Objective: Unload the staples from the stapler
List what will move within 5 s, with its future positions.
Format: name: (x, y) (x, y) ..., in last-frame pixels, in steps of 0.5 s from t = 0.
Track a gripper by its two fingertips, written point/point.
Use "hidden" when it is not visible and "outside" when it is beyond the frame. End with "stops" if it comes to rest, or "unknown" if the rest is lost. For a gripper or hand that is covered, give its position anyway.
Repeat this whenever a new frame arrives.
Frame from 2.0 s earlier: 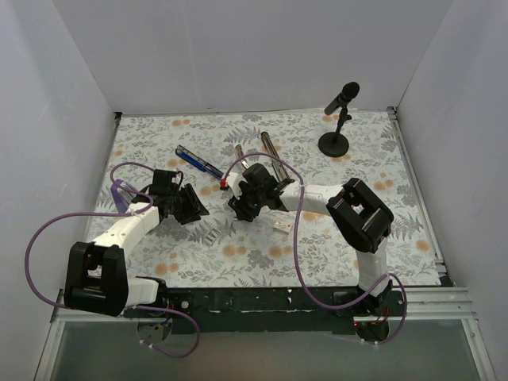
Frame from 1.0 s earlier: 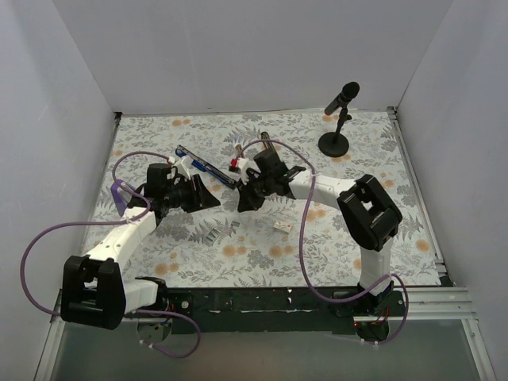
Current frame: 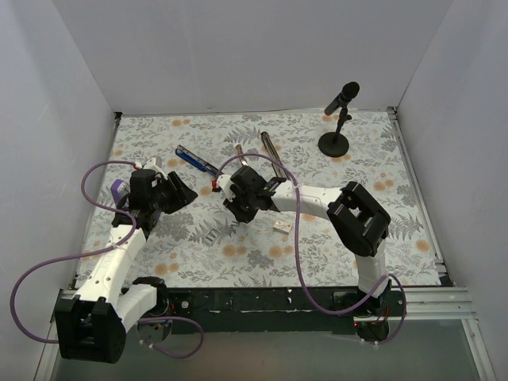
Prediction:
small strip of staples: (235, 225) (235, 225) (235, 225) (235, 224) (228, 206) (225, 206) (224, 207) (224, 208) (225, 210) (227, 206) (226, 200)
left gripper: (198, 194)/(193, 200) (198, 196)/(194, 201) (199, 196)/(194, 201) (204, 197)/(196, 203) (222, 203)/(212, 213) (225, 205)/(219, 214) (224, 205)/(220, 212) (224, 207)/(222, 210) (224, 208)/(223, 210) (224, 203)/(223, 205) (224, 197)/(223, 200)
right gripper: (235, 220)/(240, 223) (233, 223)/(239, 226) (233, 225)/(238, 228) (233, 223)/(237, 226) (229, 206)/(231, 209) (225, 206)/(228, 208) (223, 207)/(225, 210) (223, 208)/(225, 213) (224, 211)/(224, 220) (236, 203)/(235, 212) (234, 205)/(236, 214)

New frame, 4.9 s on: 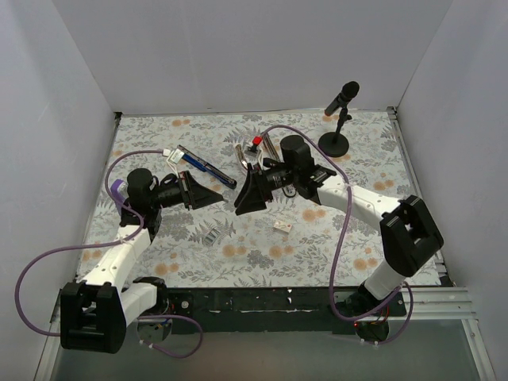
small strip of staples: (226, 200) (226, 202) (225, 203) (225, 203) (225, 204) (225, 206) (224, 212) (218, 235) (214, 236) hidden hidden
left gripper: (224, 197)/(223, 199) (224, 199)/(223, 201) (224, 201)/(223, 203) (224, 201)/(223, 203) (224, 202)/(223, 204) (224, 202)/(223, 205) (212, 179)/(216, 185) (153, 138)/(183, 160) (138, 144)/(169, 165) (135, 152)/(166, 172) (136, 158)/(166, 177)
right gripper: (235, 205)/(237, 214) (230, 204)/(232, 212) (226, 203)/(227, 210) (224, 203)/(226, 208) (225, 205)/(226, 209) (225, 207)/(227, 211) (224, 212)/(227, 215) (218, 233)/(221, 235) (214, 233)/(218, 236) (211, 235)/(216, 238) (209, 238)/(214, 241)

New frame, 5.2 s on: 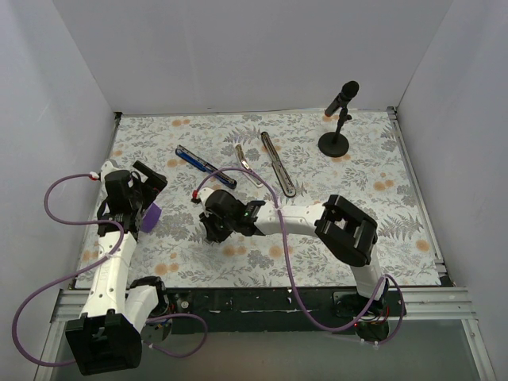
left gripper: (136, 161)/(167, 180) (136, 161)/(167, 180) (136, 161)/(167, 180) (136, 161)/(167, 180) (136, 160)/(167, 180) (136, 160)/(167, 180) (136, 160)/(167, 180) (136, 160)/(167, 180) (141, 161)/(171, 181) (171, 179)/(186, 195) (217, 215)/(203, 225)
right gripper: (208, 239)/(214, 242) (208, 240)/(214, 243) (208, 240)/(215, 244) (208, 240)/(215, 244) (208, 240)/(215, 244) (208, 241)/(216, 245) (209, 241)/(216, 246) (208, 241)/(217, 247) (211, 236)/(220, 242) (236, 221)/(243, 227) (274, 212)/(279, 218)

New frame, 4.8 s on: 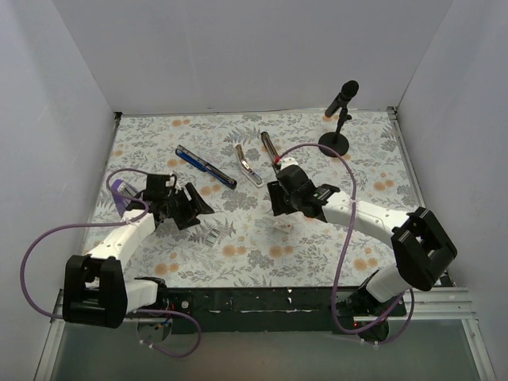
small open tray of staples: (211, 236) (213, 236) (214, 238) (216, 241) (218, 244) (218, 244) hidden hidden hidden hidden hidden
left gripper: (214, 211)/(200, 221) (224, 222)/(210, 233) (199, 187)/(200, 204) (173, 151)/(190, 174) (151, 123)/(183, 149) (136, 135)/(169, 158) (140, 140)/(174, 163) stops
right gripper: (273, 208)/(275, 216) (277, 221)/(286, 221) (260, 228)/(272, 230) (243, 235)/(257, 239) (224, 246)/(243, 250) (218, 250)/(238, 249) (214, 258)/(236, 254) (211, 256)/(234, 251) (209, 255)/(232, 250) stops

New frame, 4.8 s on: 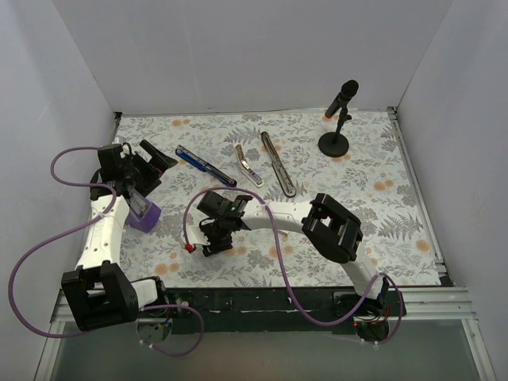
small white staple box: (283, 227) (283, 227) (283, 227) (283, 227) (283, 227) (283, 227) (280, 228) (271, 230) (263, 232) (255, 234) (254, 235)
left gripper: (144, 141)/(177, 163) (144, 142)/(179, 164) (144, 142)/(179, 164) (143, 138)/(178, 160) (166, 137)/(196, 163) (209, 144)/(233, 174) (223, 161)/(238, 188) (233, 192)/(225, 208) (240, 210)/(225, 221) (244, 216)/(233, 227) (245, 220)/(237, 228)
right gripper: (206, 256)/(231, 248) (206, 256)/(231, 248) (208, 258)/(233, 248) (208, 255)/(234, 248) (232, 244)/(253, 242) (283, 230)/(292, 229) (295, 234)/(303, 229) (282, 236)/(291, 235) (272, 238)/(282, 239) (267, 238)/(277, 241) (266, 240)/(278, 243)

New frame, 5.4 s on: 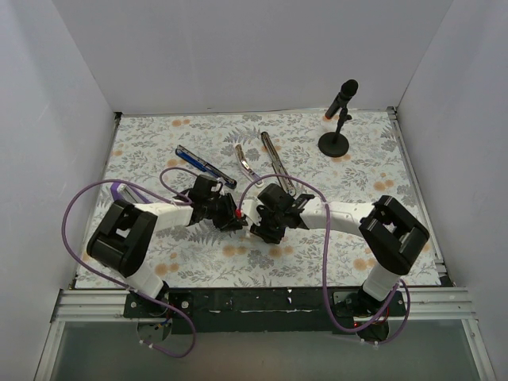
small white staple box: (253, 236) (253, 236) (253, 237) (253, 241) (254, 244) (256, 246) (256, 249) (257, 250) (257, 251) (255, 253) (248, 252)
left gripper: (246, 223)/(240, 229) (247, 224)/(241, 229) (247, 225)/(241, 231) (247, 228)/(242, 233) (247, 232)/(241, 237) (246, 236)/(240, 240) (249, 240)/(244, 244) (251, 240)/(246, 245) (252, 240)/(247, 245) (253, 240)/(248, 245) (237, 214)/(232, 224)
right gripper: (266, 241)/(278, 244) (266, 242)/(278, 244) (266, 243)/(279, 245) (265, 247)/(280, 249) (266, 249)/(281, 251) (267, 250)/(283, 252) (268, 253)/(283, 254) (268, 253)/(284, 255) (268, 254)/(285, 255) (267, 256)/(284, 257) (260, 256)/(276, 257)

